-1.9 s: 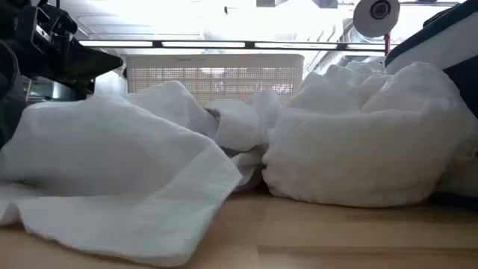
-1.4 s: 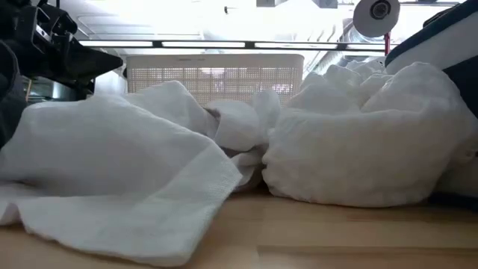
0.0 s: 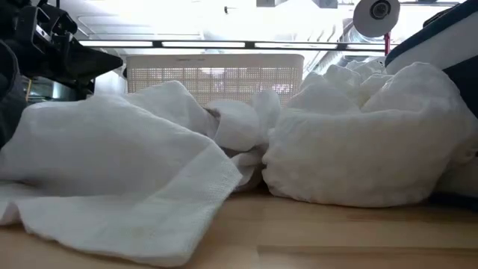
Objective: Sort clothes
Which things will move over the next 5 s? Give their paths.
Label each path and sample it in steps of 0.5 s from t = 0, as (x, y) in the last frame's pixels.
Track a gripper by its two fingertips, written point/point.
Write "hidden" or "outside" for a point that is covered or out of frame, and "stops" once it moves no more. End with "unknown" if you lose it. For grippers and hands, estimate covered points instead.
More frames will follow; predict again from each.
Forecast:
green garment with pale stripe: hidden hidden hidden hidden hidden hidden hidden hidden hidden (409, 19) (373, 2)
right gripper: outside outside outside outside outside (375, 37)/(390, 31) (386, 72)/(414, 68) (379, 99)/(412, 99) (380, 120)/(396, 120) (403, 9)/(411, 9) outside

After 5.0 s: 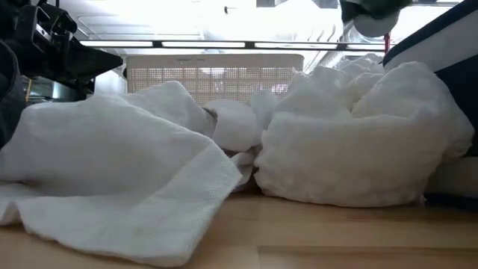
bundled white cloth: (358, 135) (358, 135) (358, 135) (358, 135) (358, 135) (358, 135) (358, 135) (354, 132) (350, 130) stops
green garment with pale stripe: (373, 2) (361, 13) hidden hidden hidden hidden hidden hidden hidden hidden hidden
right gripper: outside outside outside outside outside (409, 36)/(444, 26) (377, 58)/(398, 54) (348, 57)/(363, 61) (377, 58)/(403, 52) (344, 101)/(377, 105) (351, 120)/(362, 120)

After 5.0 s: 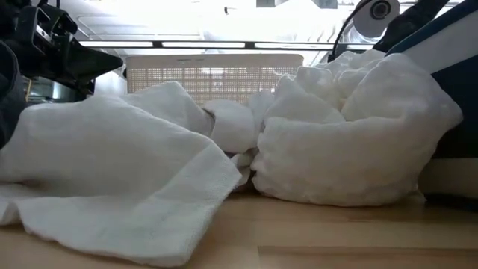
right gripper: (351, 120)/(362, 120) (357, 34)/(366, 36) outside outside outside outside outside outside outside outside outside

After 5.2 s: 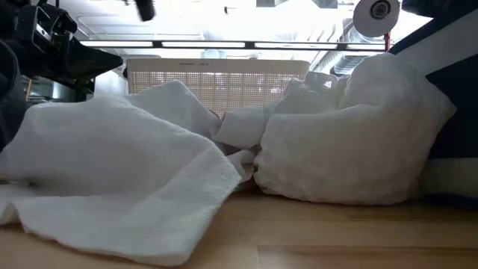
dark gray garment: (6, 97) (6, 97) (7, 105) (16, 60) hidden hidden (400, 22) hidden hidden hidden hidden
right gripper: outside (4, 78)/(41, 82) (7, 108)/(19, 112) outside outside outside outside outside outside outside outside

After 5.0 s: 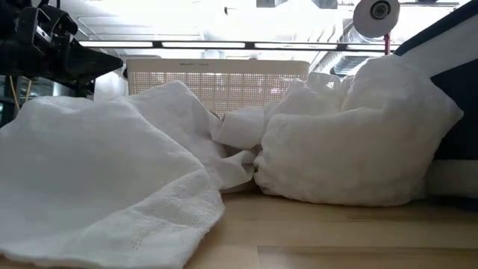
white woven towel: (116, 177) (116, 177) (116, 177) (116, 177) (143, 152) (190, 78) (216, 44) (257, 42) (195, 56) (202, 81) (217, 97)
bundled white cloth: (354, 135) (356, 136) (356, 136) (356, 136) (360, 136) (364, 135) stops
white perforated basket: (217, 118) (217, 118) (217, 118) (217, 118) (216, 118) (212, 116) (208, 114) stops
right gripper: outside outside outside (170, 97)/(196, 107) (205, 149)/(218, 149) outside outside outside outside outside outside

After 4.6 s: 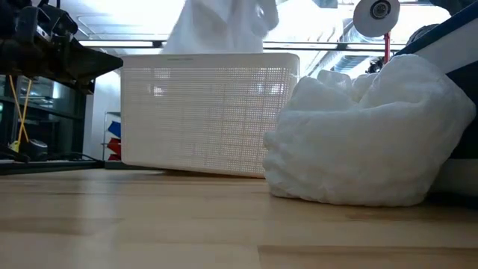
white woven towel: (208, 86) (219, 100) (226, 115) (218, 131) stops
bundled white cloth: (364, 135) (364, 135) (364, 135) (364, 135) (364, 136) (361, 137) (358, 138) (322, 123) (266, 96) (209, 69) (188, 78)
right gripper: outside outside (238, 24)/(258, 21) (235, 16)/(272, 18) outside outside (344, 120)/(357, 120) (321, 102)/(334, 102) (283, 73)/(295, 73) (245, 43)/(256, 43) (243, 27)/(256, 31)

